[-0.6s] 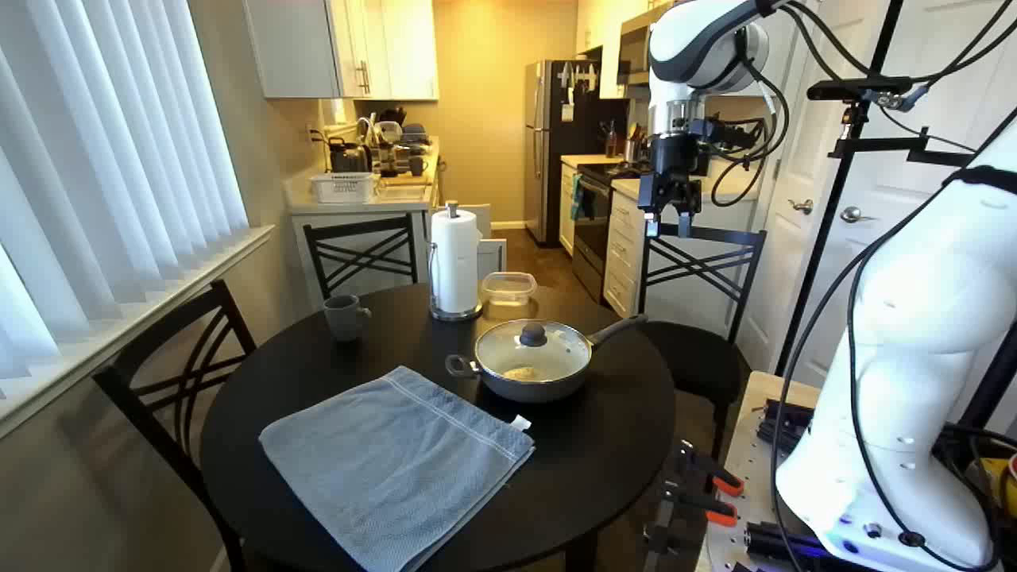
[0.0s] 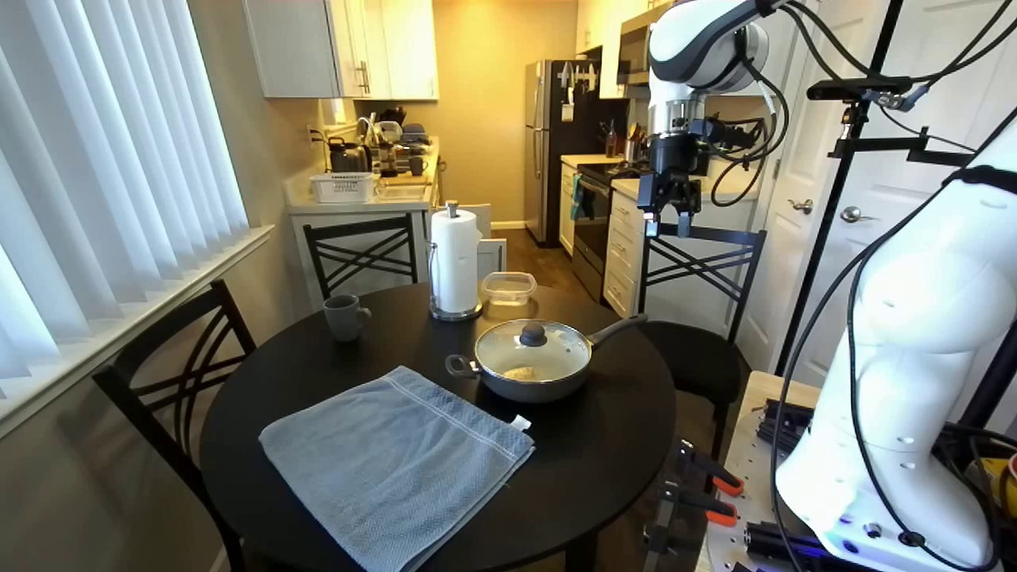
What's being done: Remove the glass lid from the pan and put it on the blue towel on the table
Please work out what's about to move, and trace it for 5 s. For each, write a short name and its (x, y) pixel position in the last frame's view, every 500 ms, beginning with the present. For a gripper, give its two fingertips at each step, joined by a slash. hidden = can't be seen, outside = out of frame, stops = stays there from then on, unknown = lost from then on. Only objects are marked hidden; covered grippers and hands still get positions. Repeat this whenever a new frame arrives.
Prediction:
gripper: (683, 238)/(654, 238) (600, 271)/(571, 275) (549, 311)/(516, 319) (547, 311)/(514, 319) (560, 313)/(527, 321) (554, 315)/(522, 324) (550, 328)/(519, 338) (548, 327)/(518, 337) (551, 329)/(525, 337) (546, 331)/(527, 337) (535, 323)/(516, 330)

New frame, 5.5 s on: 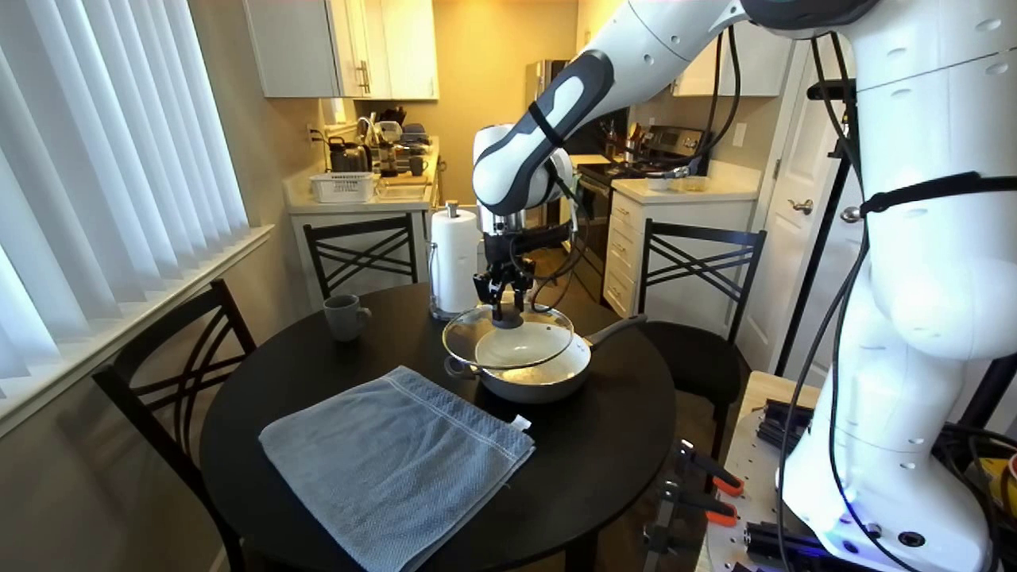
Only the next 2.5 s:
glass lid with knob: (507, 335) (472, 365) (447, 427) (425, 436) (405, 438) (394, 453)
gripper: (519, 311)/(499, 319) (481, 334)/(463, 346) (450, 395)/(434, 415) (427, 405)/(412, 425) (415, 398)/(399, 415) (404, 399)/(380, 420)

